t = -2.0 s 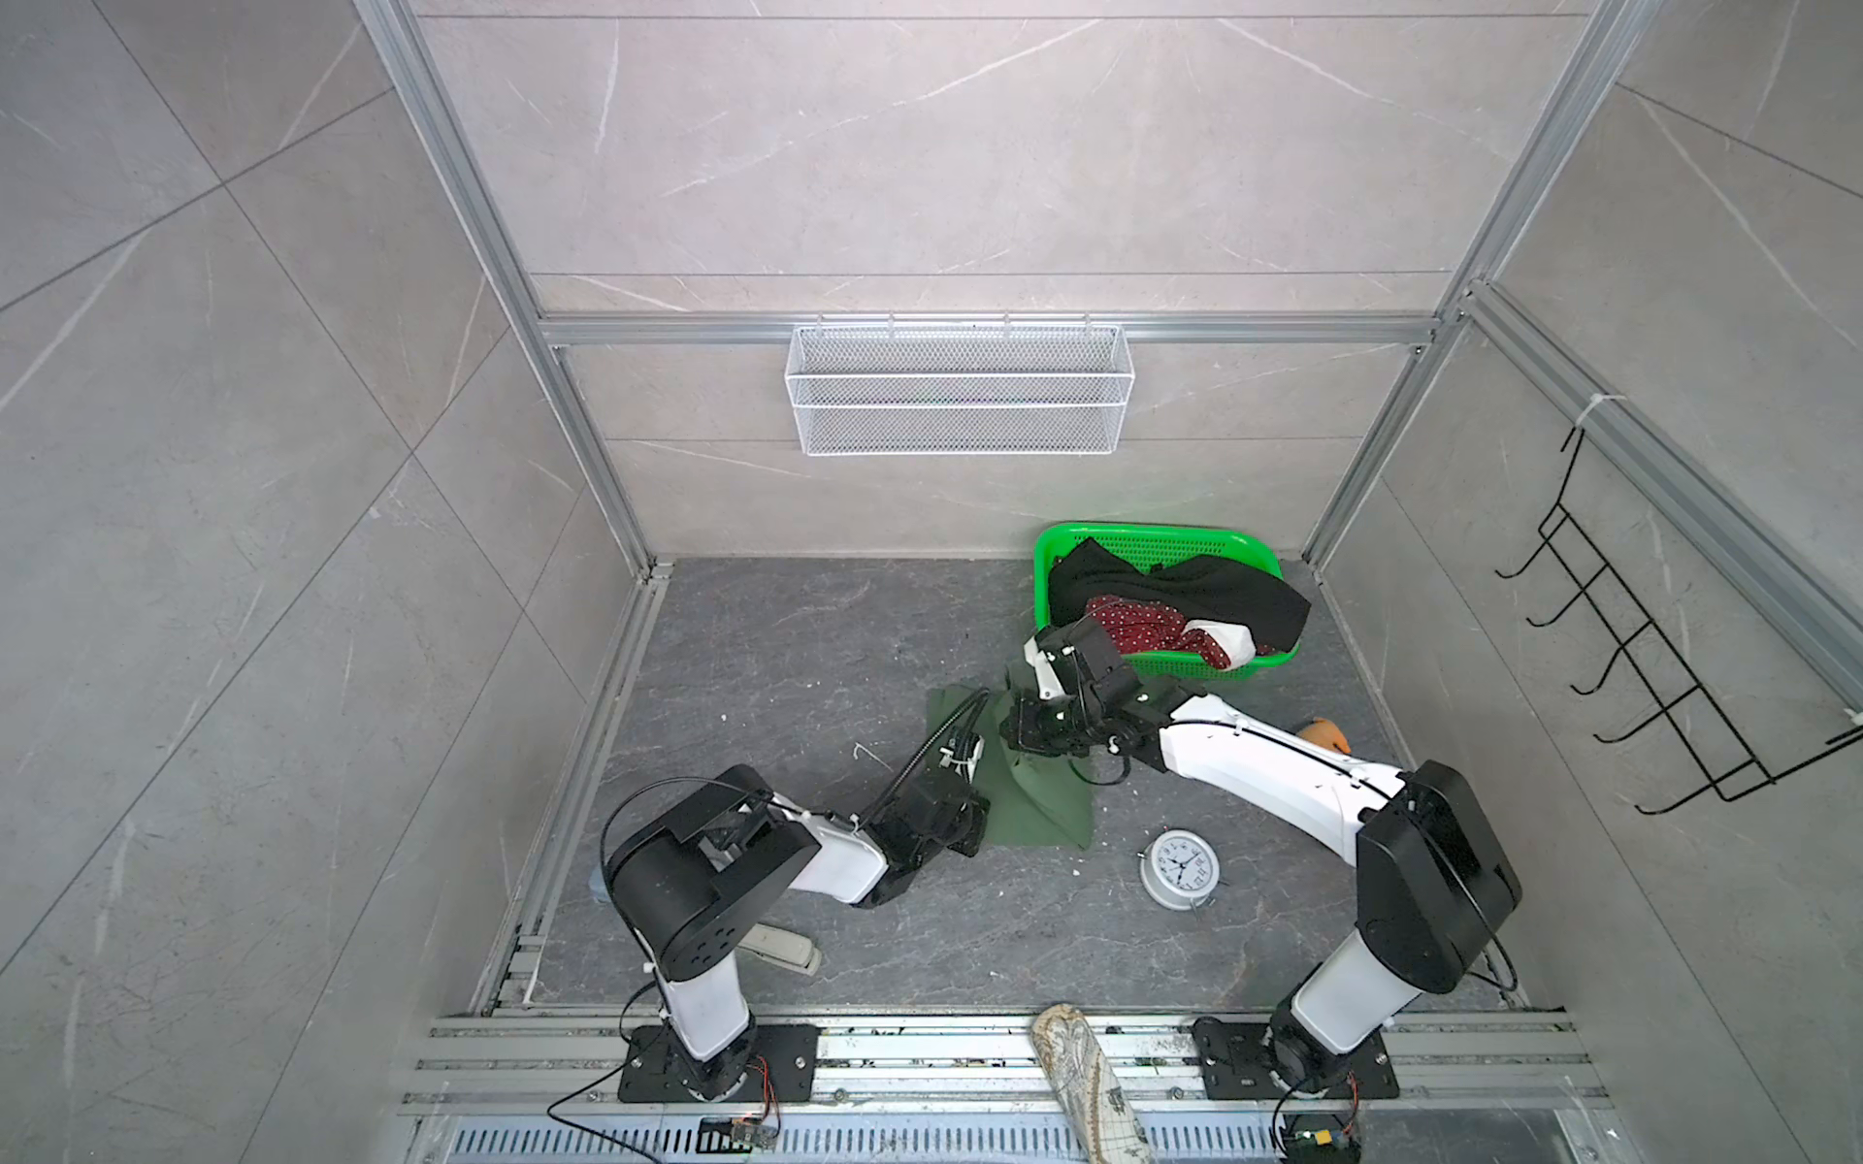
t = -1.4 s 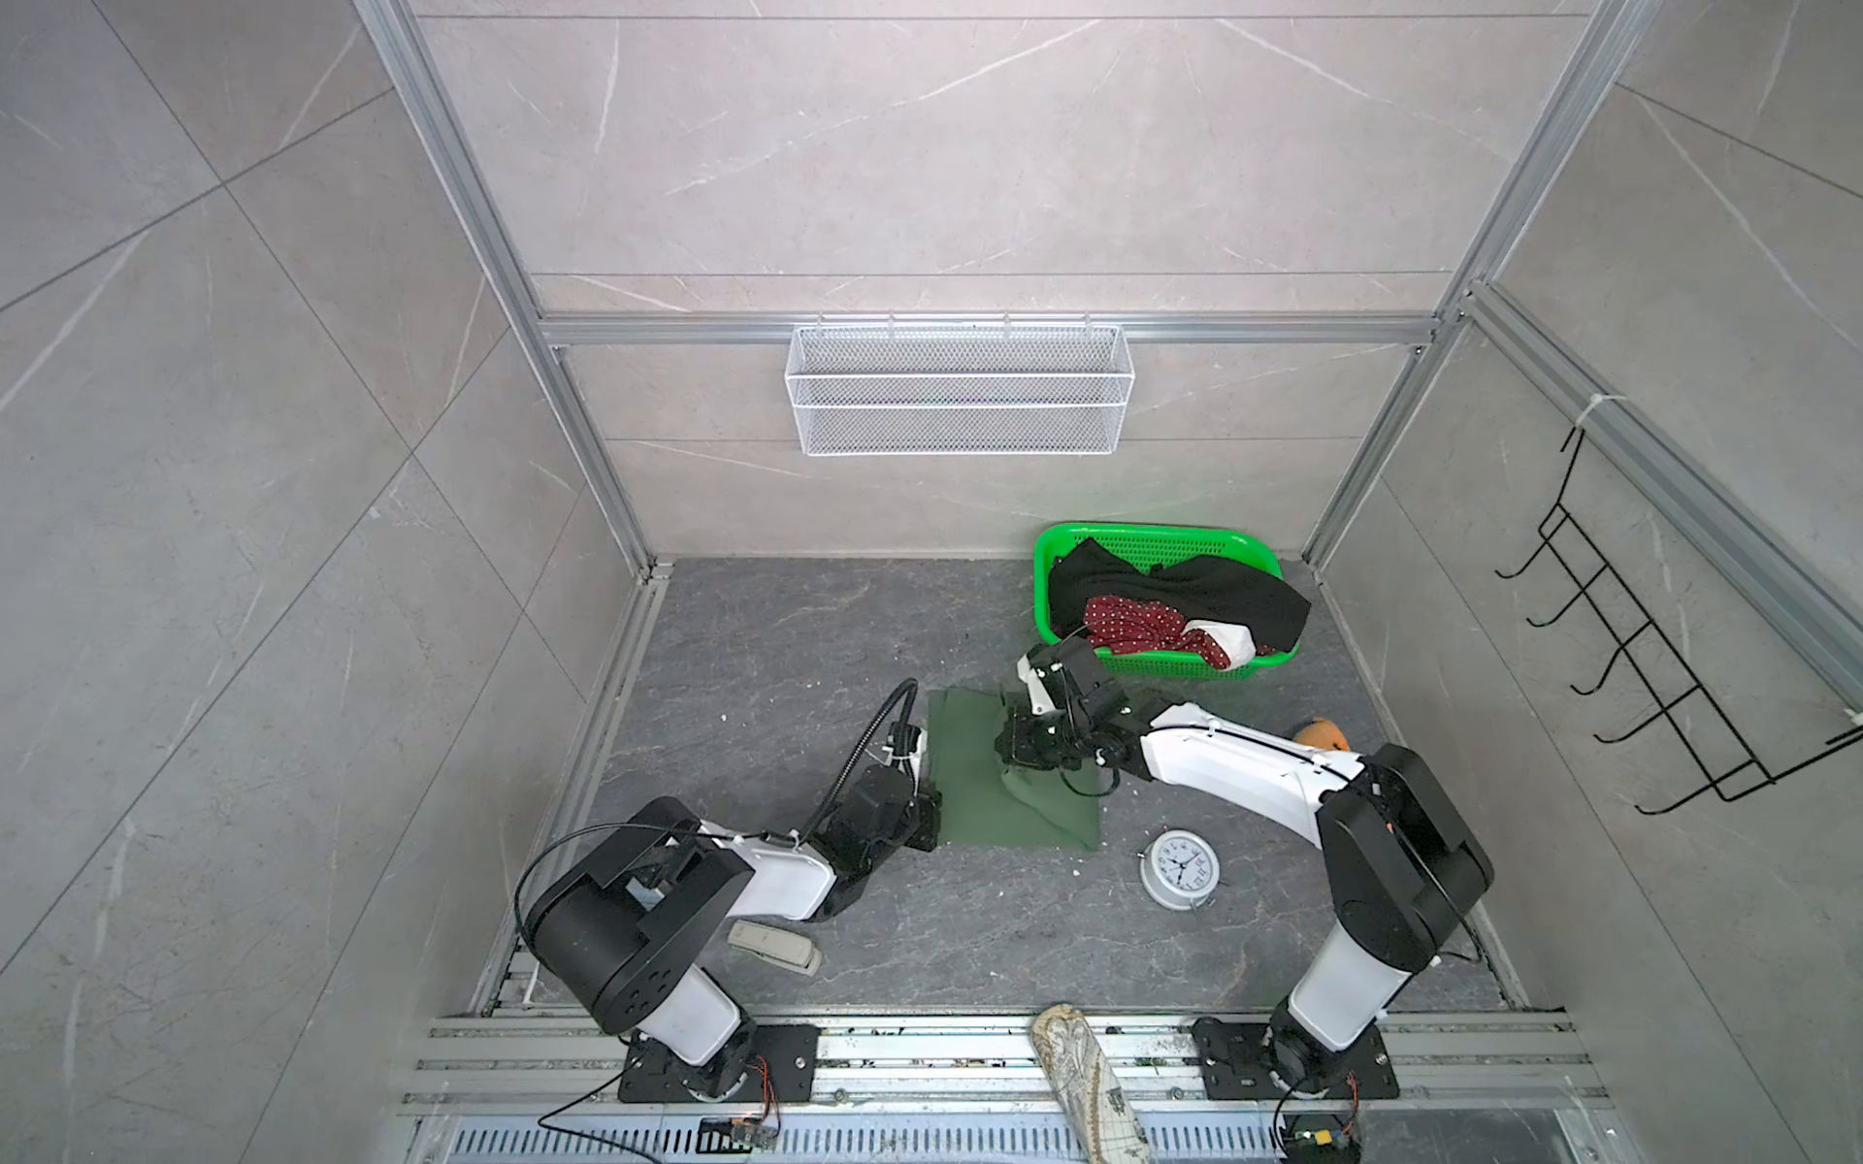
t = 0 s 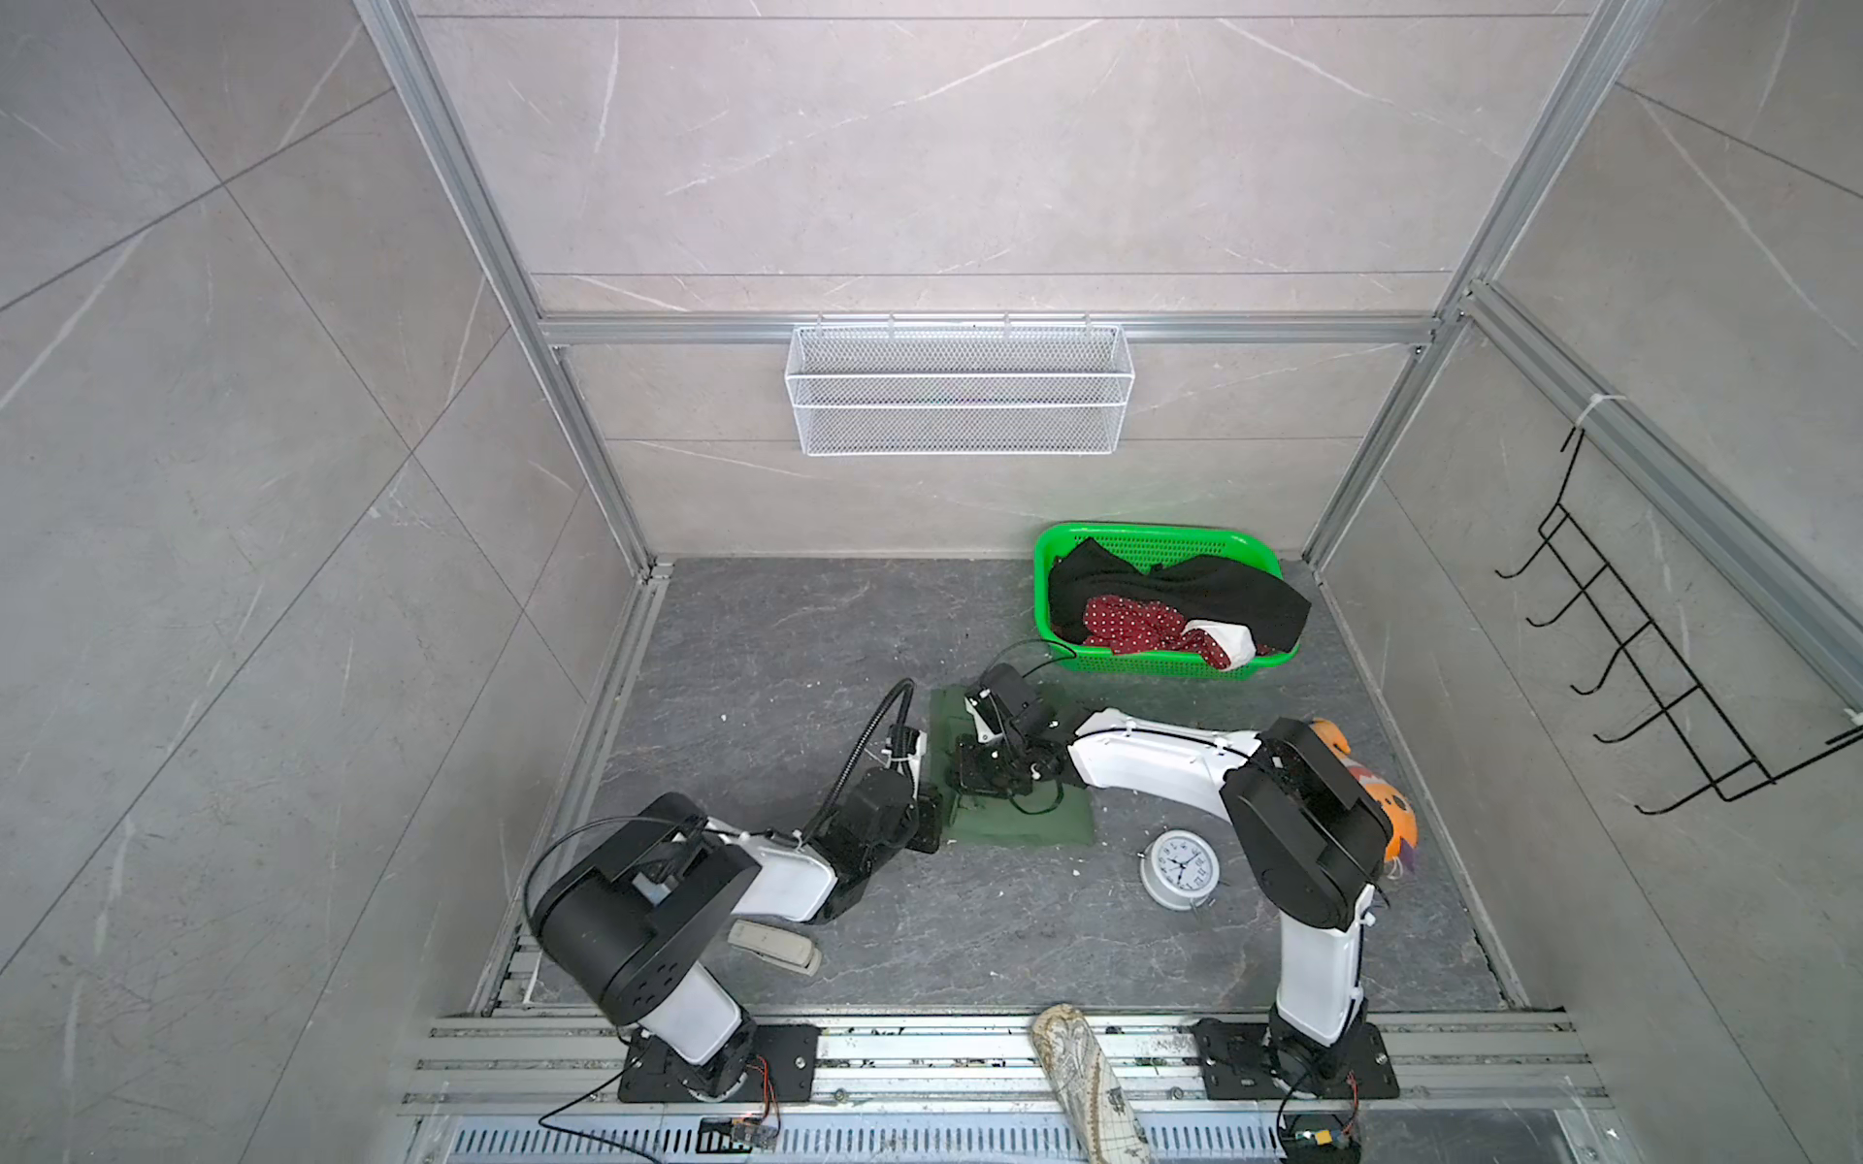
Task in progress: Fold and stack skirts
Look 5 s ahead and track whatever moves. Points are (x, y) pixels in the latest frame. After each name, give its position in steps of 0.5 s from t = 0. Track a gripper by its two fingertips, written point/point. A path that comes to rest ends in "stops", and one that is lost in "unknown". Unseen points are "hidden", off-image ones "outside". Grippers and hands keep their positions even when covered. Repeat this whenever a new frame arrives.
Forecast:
green skirt: (1013, 768) (1013, 768) (1013, 768) (1013, 768) (1013, 768) (1013, 768) (1013, 768) (1015, 768) (1025, 765) (998, 748) (902, 693)
left gripper: (943, 809)/(937, 847) (940, 800)/(931, 835) (982, 823)/(969, 858) (997, 832)/(984, 867) (996, 813)/(984, 848) (973, 788)/(965, 823) (964, 775)/(958, 810) (971, 769)/(967, 800) (967, 774)/(967, 786) (946, 751)/(946, 762) (862, 669)/(862, 681)
right gripper: (958, 757)/(961, 783) (967, 716)/(967, 745) (1029, 766)/(1025, 797) (1052, 787)/(1046, 819) (1051, 757)/(1049, 791) (1067, 731)/(1068, 766) (1080, 729)/(1082, 764) stops

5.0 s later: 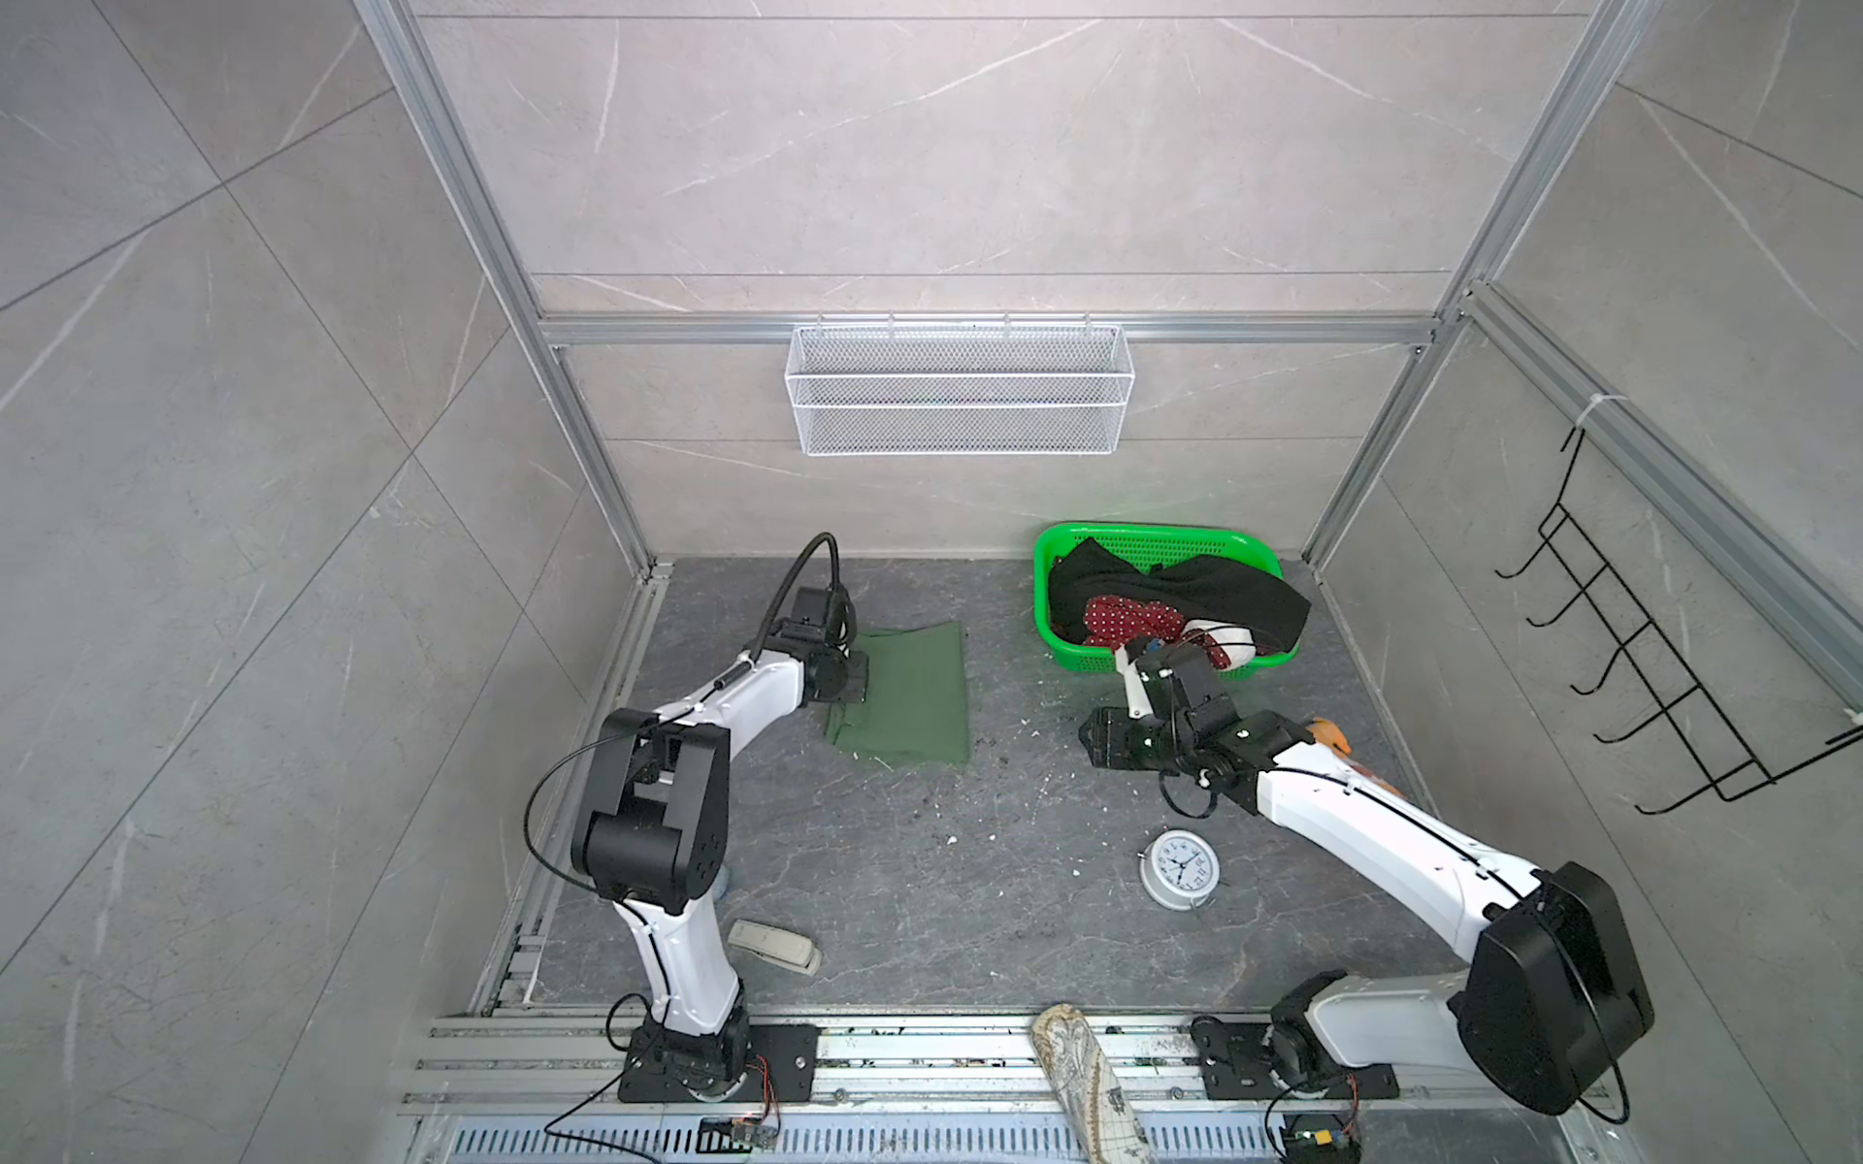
green skirt: (902, 693) (859, 662) (828, 641) stops
left gripper: (862, 669)/(862, 681) (831, 633)/(831, 645) (810, 613)/(810, 626) (816, 611)/(813, 633) (888, 658)/(879, 690) (983, 742)/(968, 775) (996, 743)/(978, 778) (996, 746)/(979, 781) stops
right gripper: (1083, 725)/(1086, 760) (1085, 725)/(1088, 760) (1085, 722)/(1088, 757) (1089, 697)/(1092, 730) (1147, 631)/(1143, 664) (1232, 580)/(1216, 613) (1243, 576)/(1226, 608) (1231, 582)/(1214, 615) (1203, 605)/(1193, 638) (1185, 611)/(1182, 636) (1197, 558)/(1194, 573)

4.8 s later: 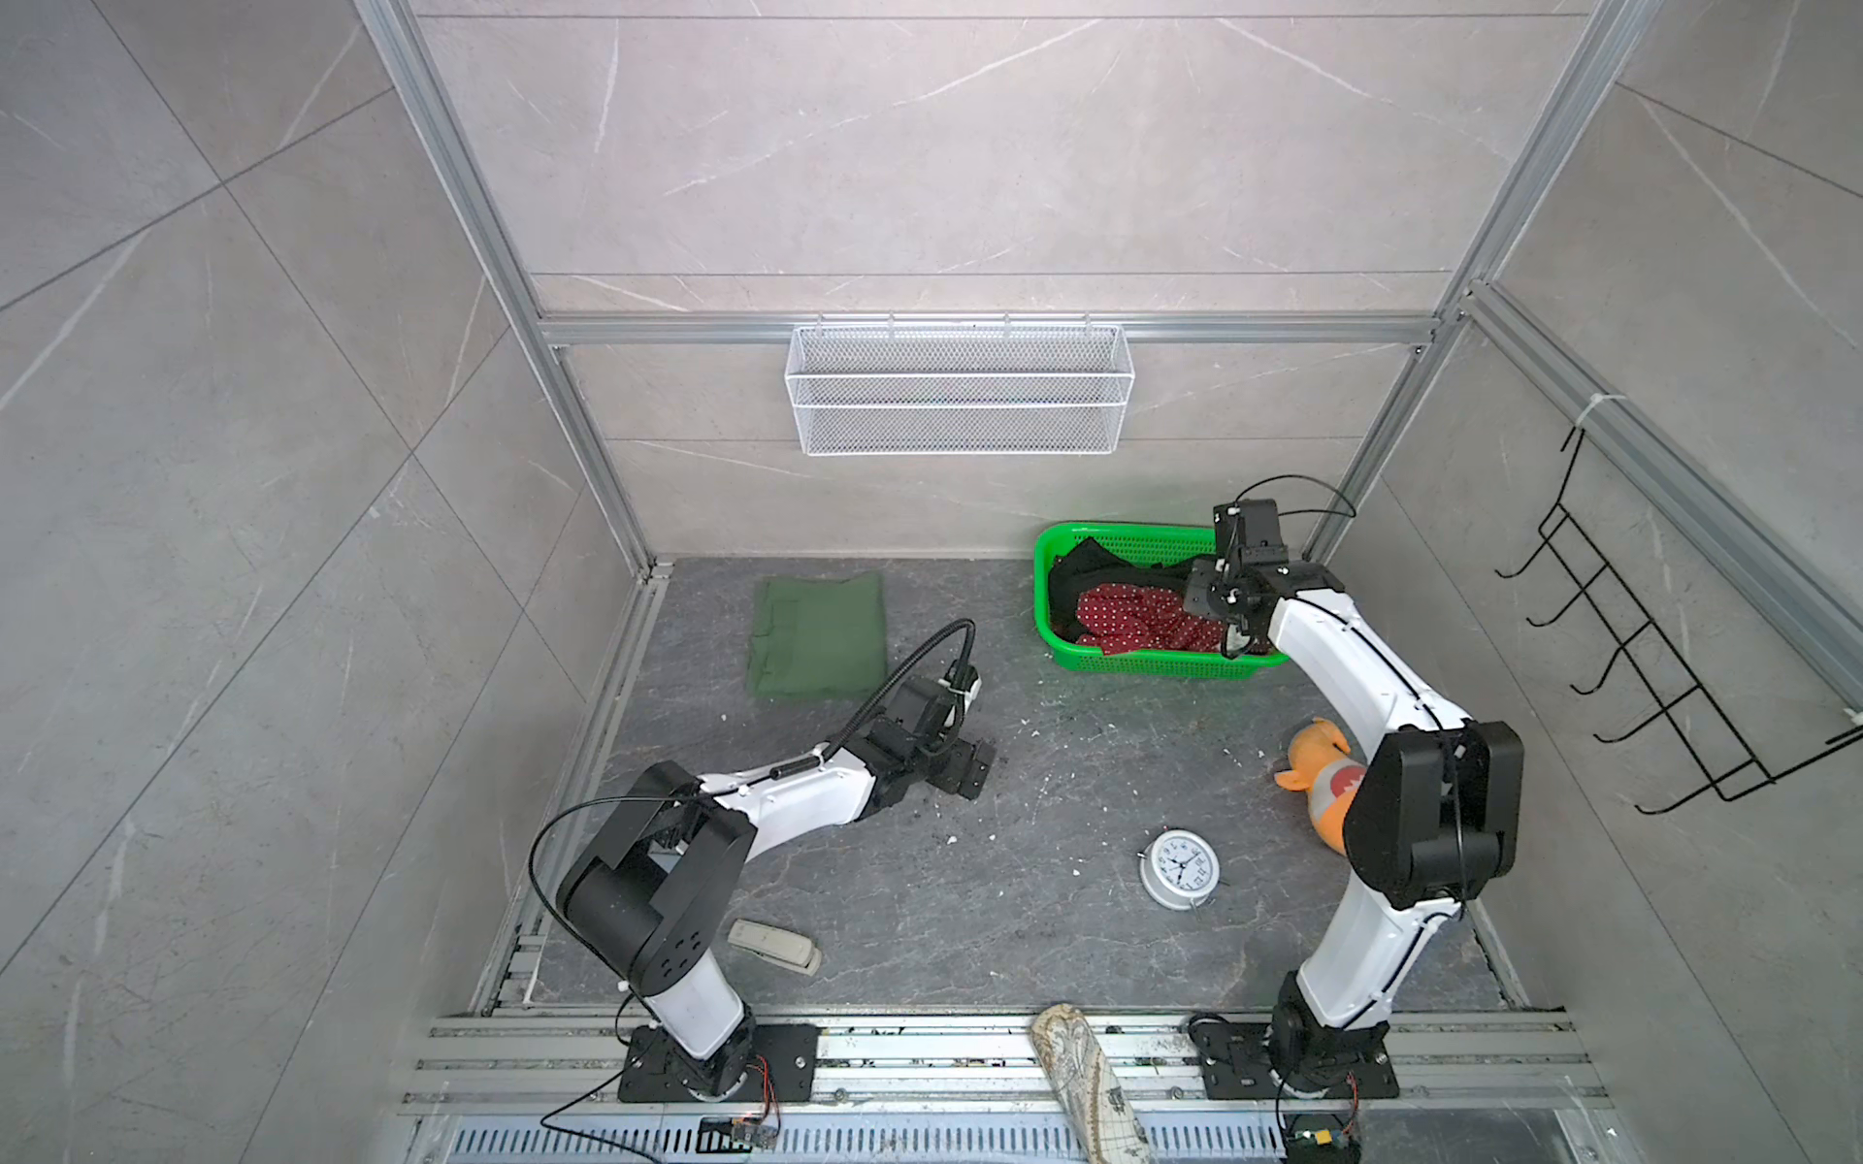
red polka-dot skirt: (1159, 620) (1157, 581) (1161, 544) (1153, 550) (1066, 711) (1028, 786) (1025, 783) (1027, 778) (1028, 777) (1028, 777) (1017, 730)
left gripper: (993, 760)/(975, 794) (986, 760)/(970, 794) (978, 760)/(964, 794) (961, 762)/(949, 797) (939, 765)/(925, 797) (923, 780)/(911, 812) (926, 774)/(914, 809) (955, 767)/(943, 802) (968, 765)/(958, 803) (971, 752)/(966, 776) (955, 647)/(952, 663)
right gripper: (1191, 588)/(1188, 602) (1207, 513)/(1204, 528) (1221, 438)/(1218, 453) (1206, 406)/(1206, 420) (1093, 597)/(1095, 612) (984, 765)/(993, 780) (969, 780)/(987, 809) (1035, 714)/(1045, 746) (1085, 701)/(1089, 733) (1100, 721)/(1103, 741) (1109, 694)/(1110, 708)

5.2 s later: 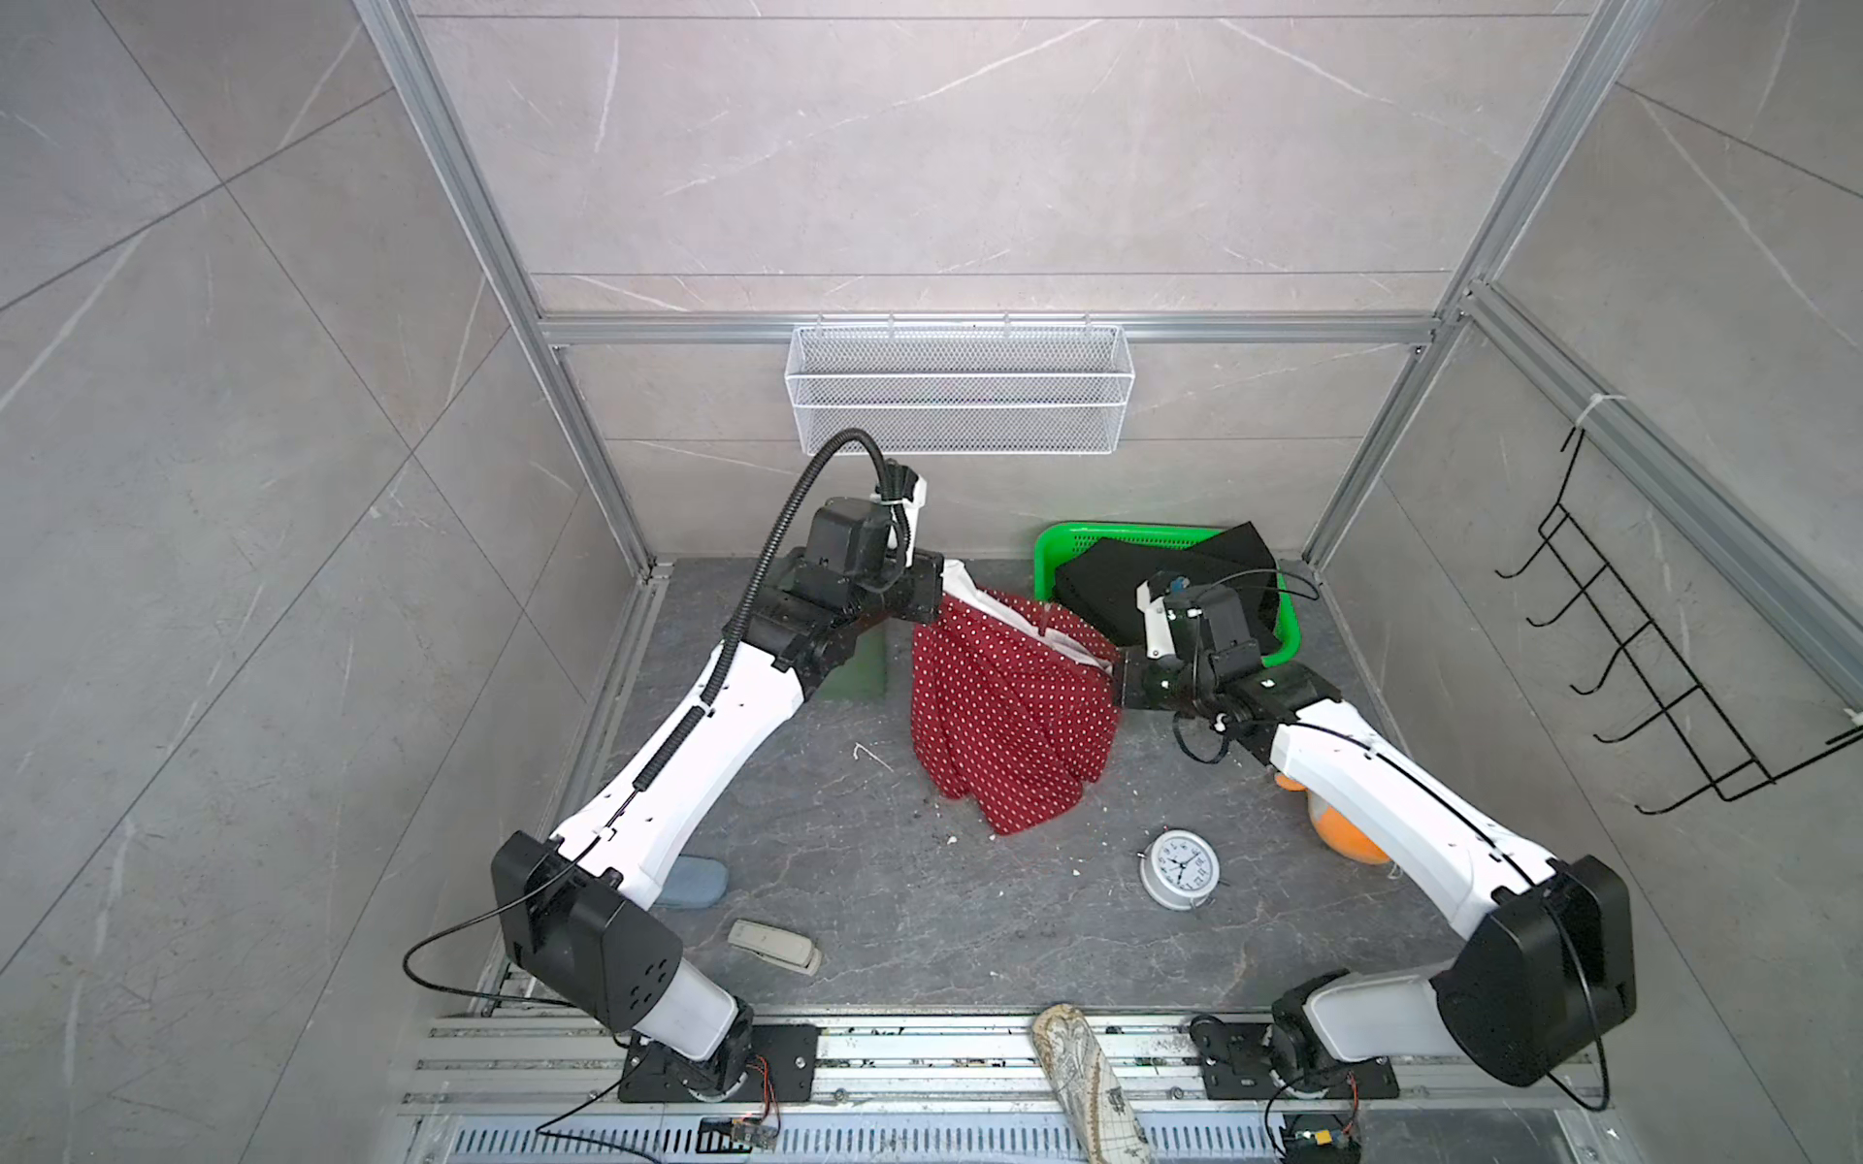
red polka-dot skirt: (1010, 698) (1010, 733) (1010, 756) stops
left gripper: (943, 582)/(940, 597) (921, 707)/(918, 720) (909, 782)/(905, 797) (910, 781)/(904, 805) (911, 780)/(902, 812) (920, 786)/(908, 818) (922, 788)/(910, 820) (925, 789)/(912, 821) (929, 789)/(914, 821) (945, 784)/(925, 811) (956, 780)/(935, 801)
right gripper: (1112, 669)/(1112, 684) (1121, 749)/(1121, 764) (1124, 799)/(1124, 816) (1116, 804)/(1116, 825) (1109, 809)/(1109, 835) (1095, 812)/(1095, 838) (1086, 816)/(1086, 842) (1082, 822)/(1083, 848) stops

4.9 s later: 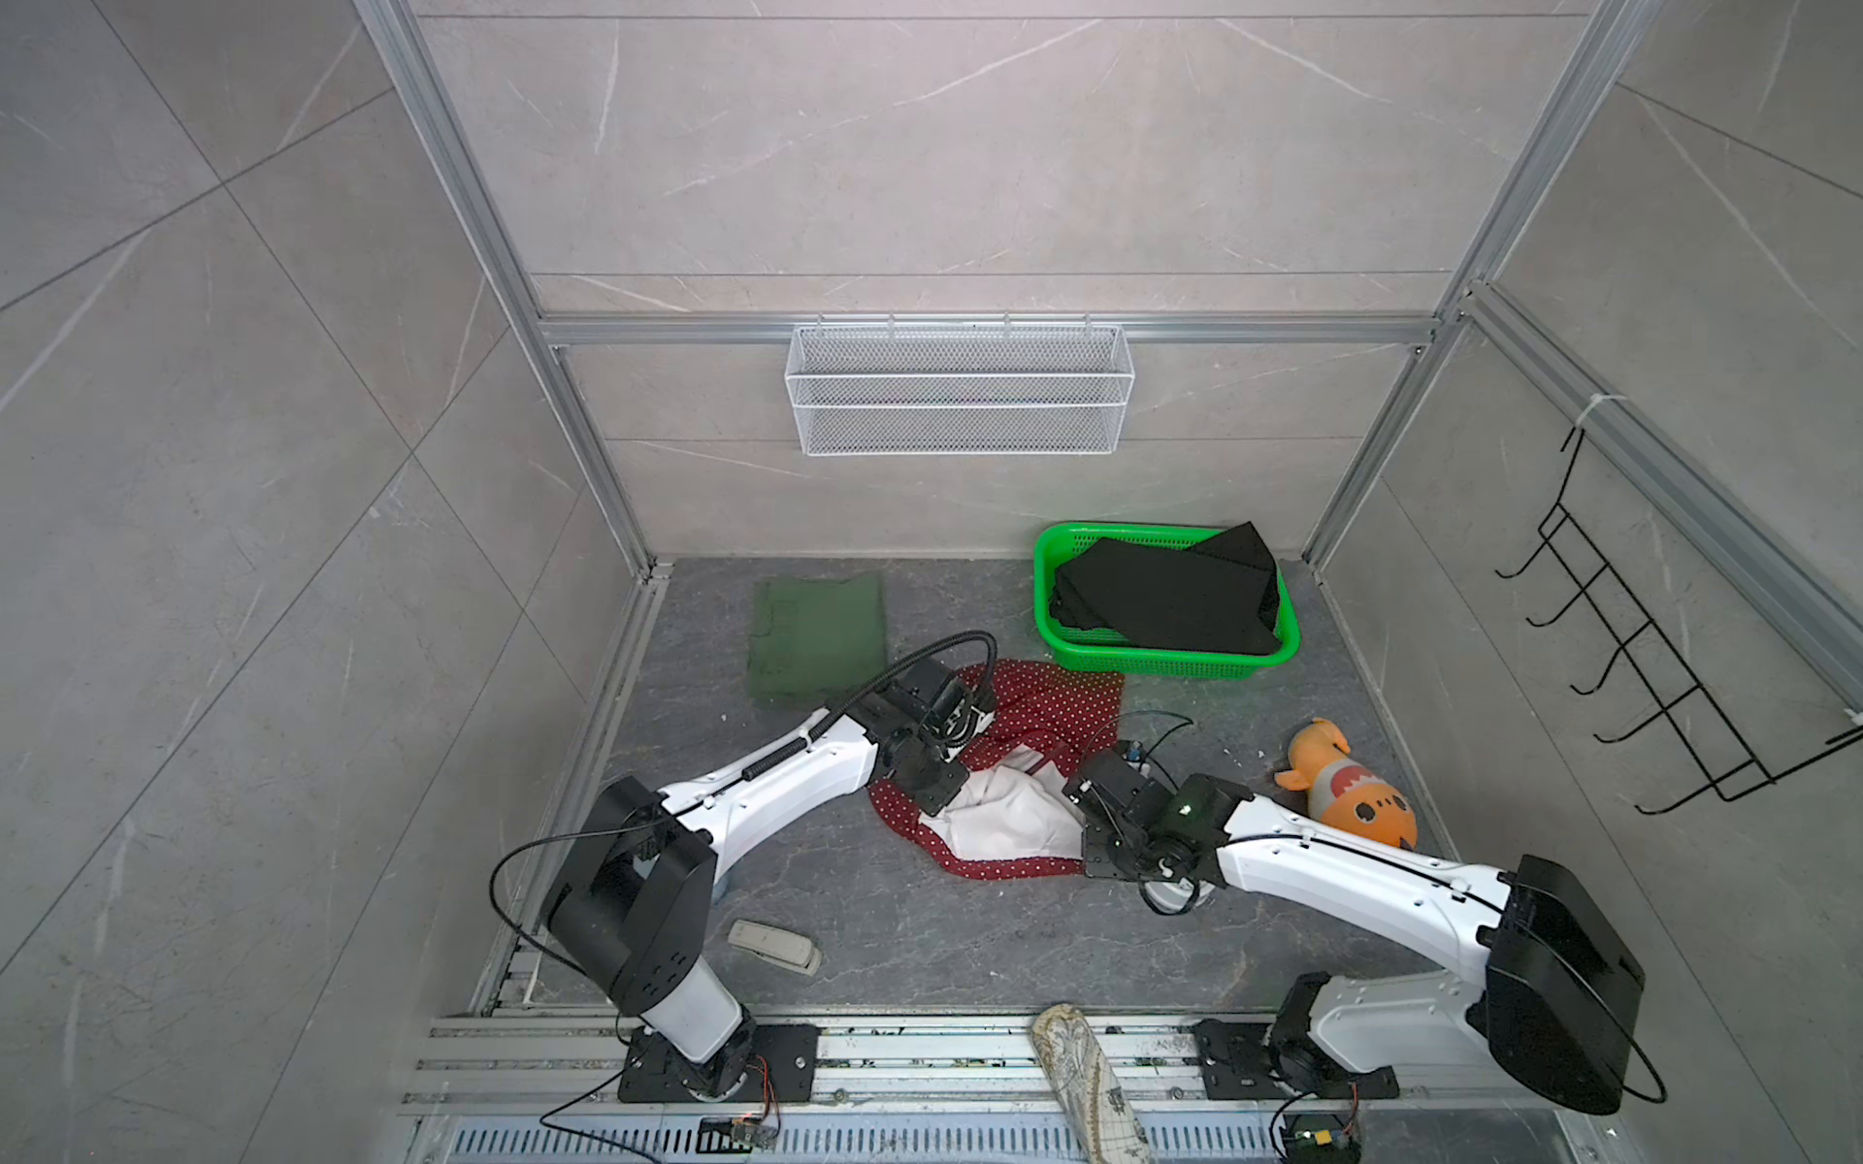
red polka-dot skirt: (1001, 768) (1001, 765) (999, 753) (997, 740) (1000, 714) (1022, 634) (1002, 637) (994, 647) (987, 623) (978, 712) (967, 792)
left gripper: (958, 780)/(934, 803) (949, 780)/(937, 792) (934, 735)/(924, 747) (920, 690)/(910, 702) (901, 639)/(893, 651) (867, 561)/(860, 575) (827, 551)/(821, 565) (835, 547)/(830, 562) (834, 560)/(830, 574) (823, 700)/(820, 714) (833, 796)/(833, 808)
right gripper: (1083, 832)/(1086, 856) (1095, 832)/(1097, 847) (1106, 794)/(1109, 808) (1117, 755)/(1120, 770) (1136, 698)/(1138, 713) (1181, 567)/(1184, 582) (1205, 538)/(1206, 552) (1178, 537)/(1180, 552) (1150, 562)/(1151, 576) (1145, 700)/(1147, 712) (1135, 808)/(1135, 820)

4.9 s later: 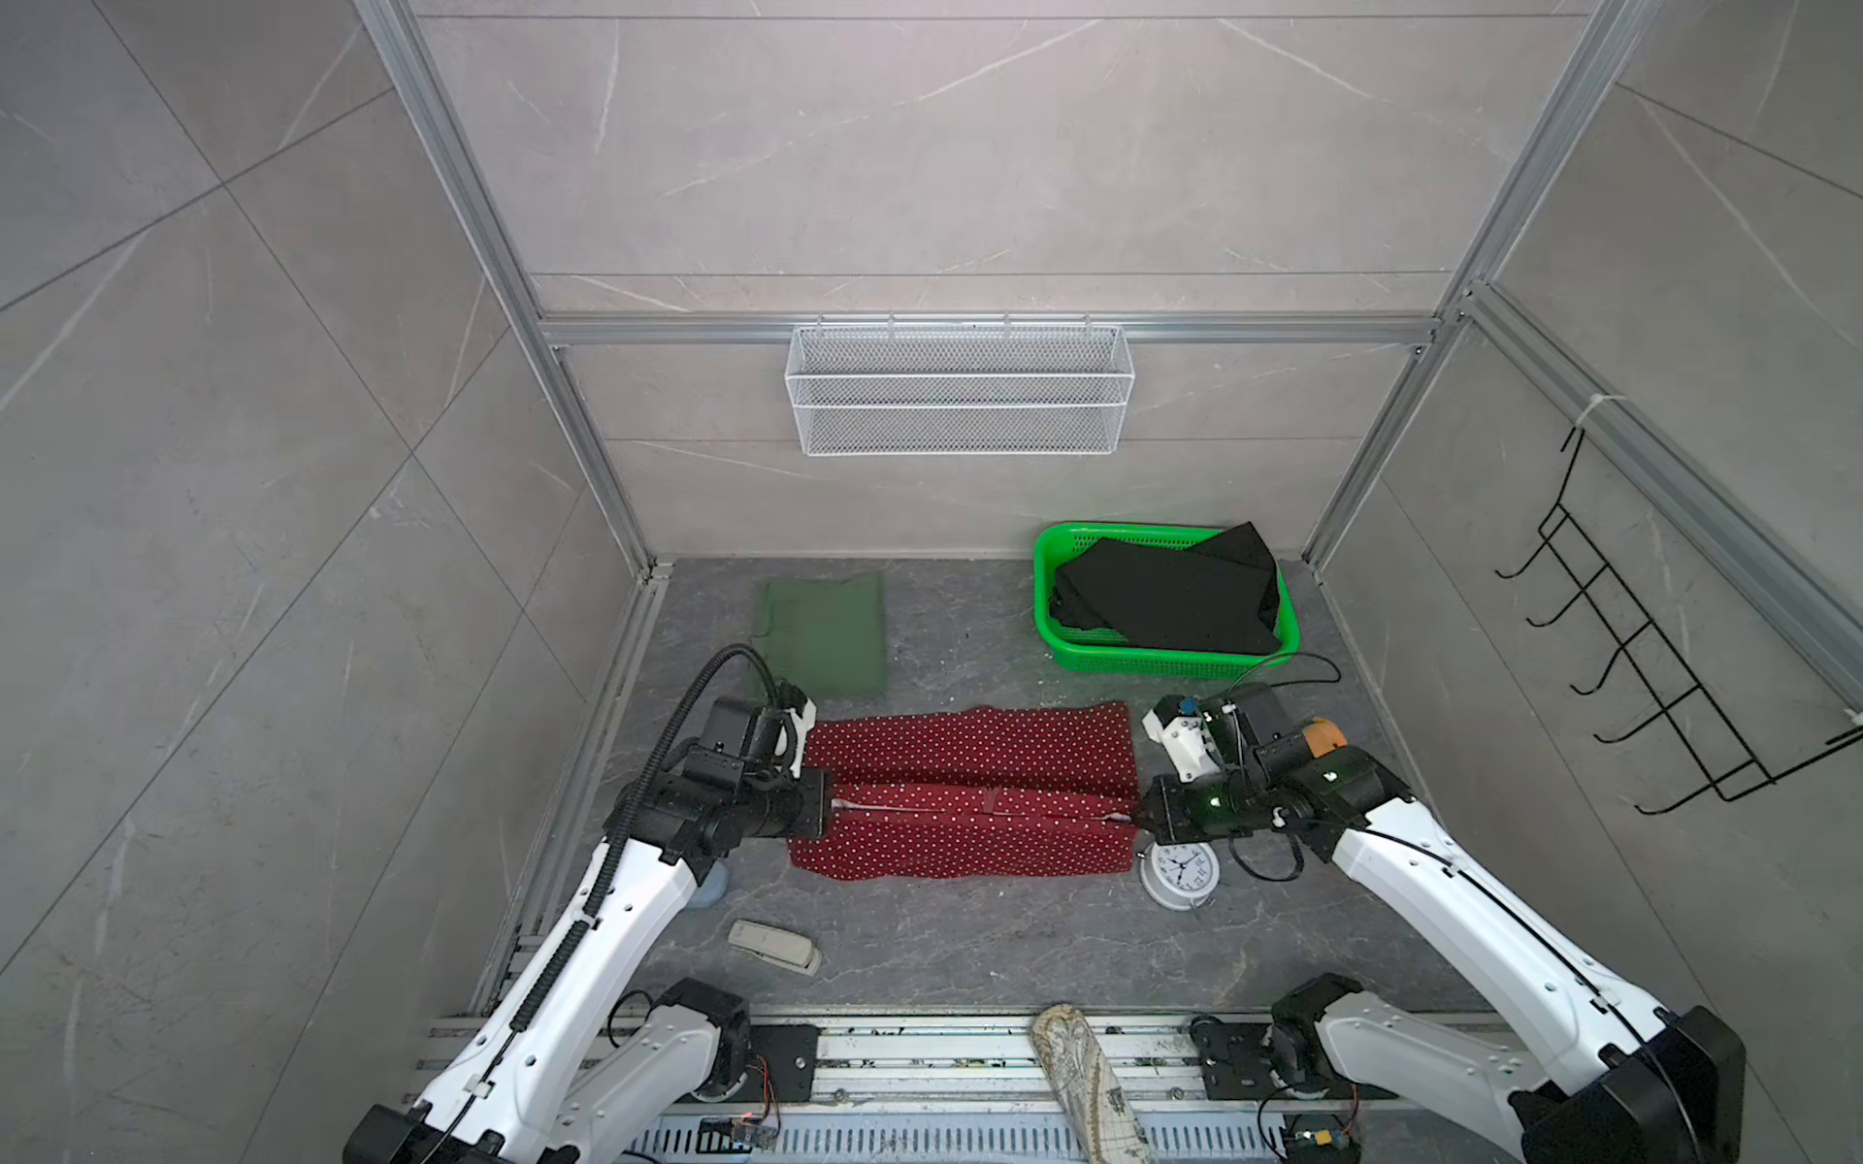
left gripper: (830, 800)/(830, 812) (849, 778)/(849, 791) (867, 758)/(867, 773) (879, 750)/(877, 769) (882, 748)/(879, 771) (877, 748)/(874, 774) stops
right gripper: (1135, 812)/(1135, 824) (1132, 794)/(1132, 807) (1130, 776)/(1130, 792) (1132, 755)/(1134, 779) (1016, 762)/(1036, 792) (917, 772)/(942, 799) (892, 774)/(918, 800) stops

